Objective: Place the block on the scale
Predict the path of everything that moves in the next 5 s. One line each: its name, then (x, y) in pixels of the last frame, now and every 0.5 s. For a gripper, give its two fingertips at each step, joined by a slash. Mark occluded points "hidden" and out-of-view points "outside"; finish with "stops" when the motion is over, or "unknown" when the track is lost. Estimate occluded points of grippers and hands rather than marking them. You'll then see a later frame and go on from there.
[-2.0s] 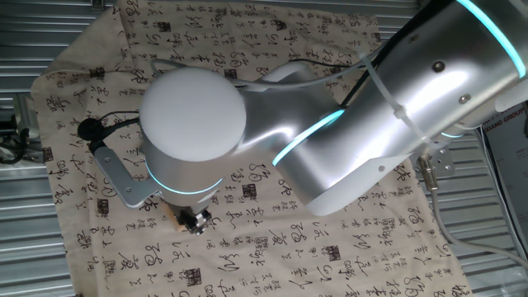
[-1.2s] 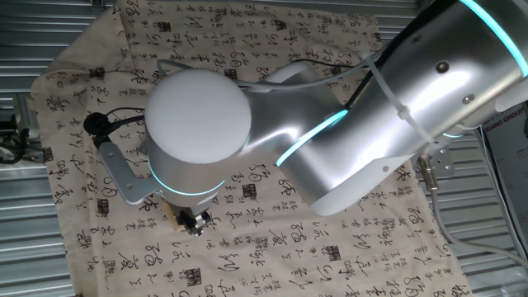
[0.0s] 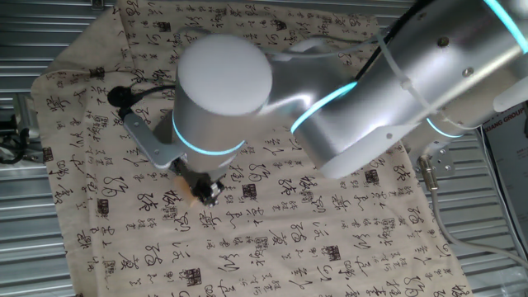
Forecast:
wooden block: (190, 190) (188, 175) (190, 162) (190, 155) (191, 153) (189, 149) (187, 145) (184, 142) (180, 138) (178, 136) (175, 134)
gripper: (200, 196)/(185, 175) (200, 182)/(184, 161) (203, 168)/(185, 149) (204, 159)/(186, 141) (204, 157)/(184, 141) (203, 154)/(182, 139) (202, 149)/(181, 134) (197, 147)/(176, 133) (194, 143)/(172, 129) (192, 139)/(171, 126) (188, 138)/(167, 124)

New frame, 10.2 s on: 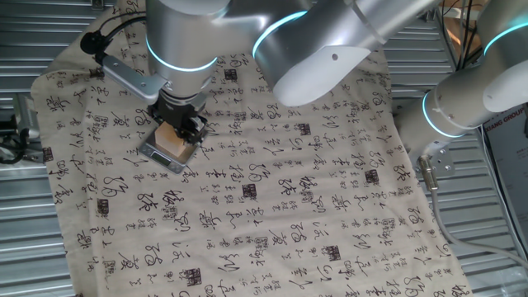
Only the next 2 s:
gripper: (185, 141)/(163, 126) (185, 141)/(163, 126) (191, 142)/(157, 119) (201, 141)/(163, 112) (205, 141)/(171, 112)

